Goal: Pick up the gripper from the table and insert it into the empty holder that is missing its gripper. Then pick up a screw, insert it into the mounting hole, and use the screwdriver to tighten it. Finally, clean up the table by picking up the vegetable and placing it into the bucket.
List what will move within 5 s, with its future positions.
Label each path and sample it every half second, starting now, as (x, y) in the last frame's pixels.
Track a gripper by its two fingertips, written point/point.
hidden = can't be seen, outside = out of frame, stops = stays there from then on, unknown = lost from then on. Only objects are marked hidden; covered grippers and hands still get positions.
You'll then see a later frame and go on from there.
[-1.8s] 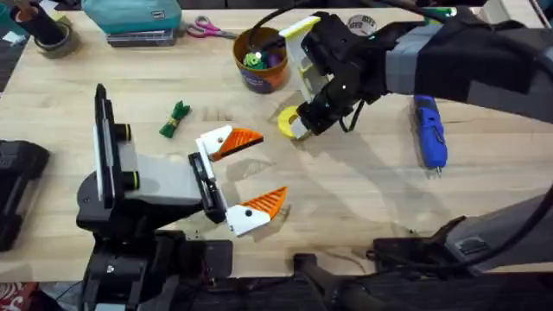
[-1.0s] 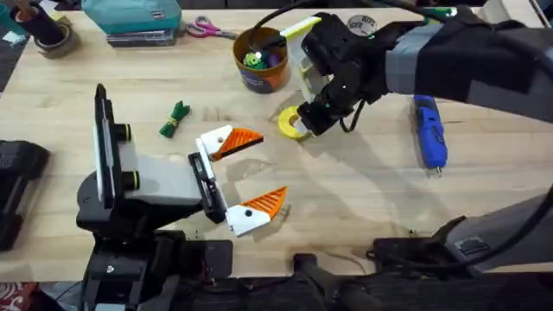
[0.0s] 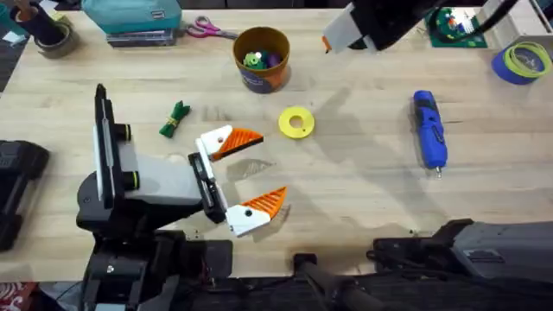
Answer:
right gripper: (328, 51)/(326, 48) (281, 82)/(278, 79) (255, 102)/(252, 99) (234, 120)/(232, 117) (217, 136)/(215, 133) (216, 143)/(214, 139) stops

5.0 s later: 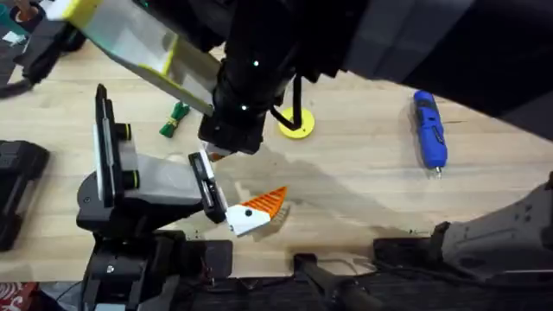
right gripper: (218, 143)/(217, 140) (218, 144)/(218, 141) (218, 143)/(217, 140) (218, 143)/(217, 139) (218, 143)/(218, 139) (220, 143)/(220, 139) (221, 143)/(221, 140) (224, 144)/(224, 141) (226, 146)/(226, 143) (225, 154)/(228, 135) (230, 152)/(241, 114)

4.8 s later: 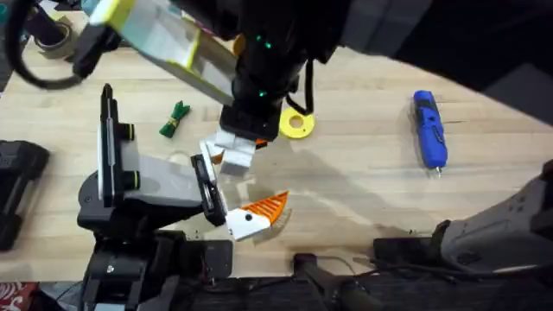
small black screw: hidden hidden (223, 142) (223, 142) (223, 142) (223, 142) (223, 142) (232, 166) stops
left gripper: (267, 143)/(288, 191) (267, 143)/(288, 191) (267, 143)/(288, 191) (267, 143)/(288, 191) (267, 143)/(288, 191) (267, 143)/(288, 191) (267, 143)/(288, 191) (276, 162)/(277, 165) stops
right gripper: (223, 162)/(230, 126) (240, 138)/(257, 96) (257, 115)/(283, 66) (283, 137)/(303, 85) (309, 179)/(313, 126) (308, 180)/(313, 126) (308, 180)/(313, 126) (308, 180)/(313, 126) (315, 145)/(344, 108) (394, 113)/(425, 96) (431, 97)/(469, 92)

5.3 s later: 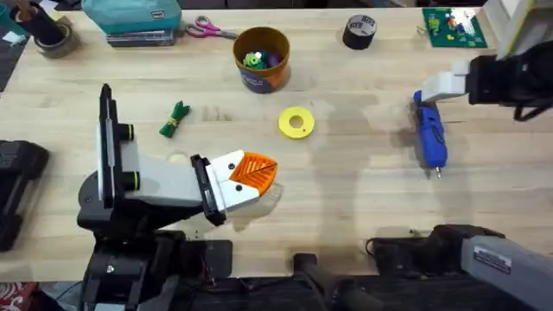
blue electric screwdriver: (430, 131) (430, 131) (431, 131) (431, 131) (434, 97) (427, 18) hidden hidden (240, 0) (202, 36) (202, 47)
right gripper: (416, 100)/(460, 98) (407, 107)/(452, 107) (409, 112)/(444, 112) (414, 117)/(437, 116) (419, 84)/(439, 84) outside outside outside outside outside outside

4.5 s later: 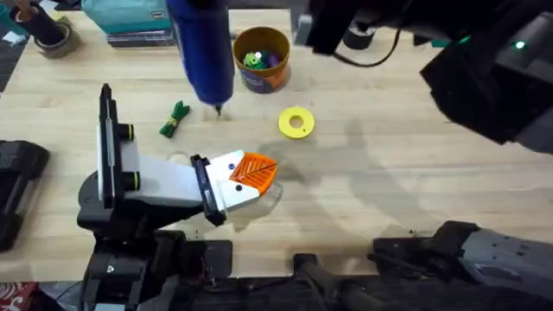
blue electric screwdriver: (202, 36) (202, 47) (202, 57) (201, 67) (200, 72) (198, 77) (197, 82) (196, 86) (195, 88) (196, 93) (196, 96)
right gripper: outside outside outside (173, 53)/(181, 27) (175, 70)/(184, 43) (178, 86)/(186, 59) (178, 93)/(186, 66) (177, 98)/(186, 71) (177, 100)/(186, 73) (179, 107)/(186, 78) (181, 111)/(186, 82)

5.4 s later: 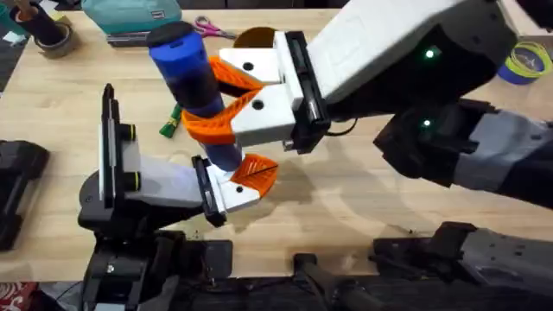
blue electric screwdriver: (197, 98) (201, 92) (201, 90) (200, 91) (199, 92) (198, 94) (199, 95) (201, 97) (198, 95) (182, 70) (171, 22)
right gripper: (181, 113)/(187, 83) (183, 102)/(191, 75) (183, 100)/(191, 74) (183, 102)/(190, 75) (183, 104)/(189, 76) (183, 107)/(189, 78) (184, 108)/(190, 80) (186, 110)/(191, 81) (182, 107)/(188, 79) (166, 94)/(171, 67) outside

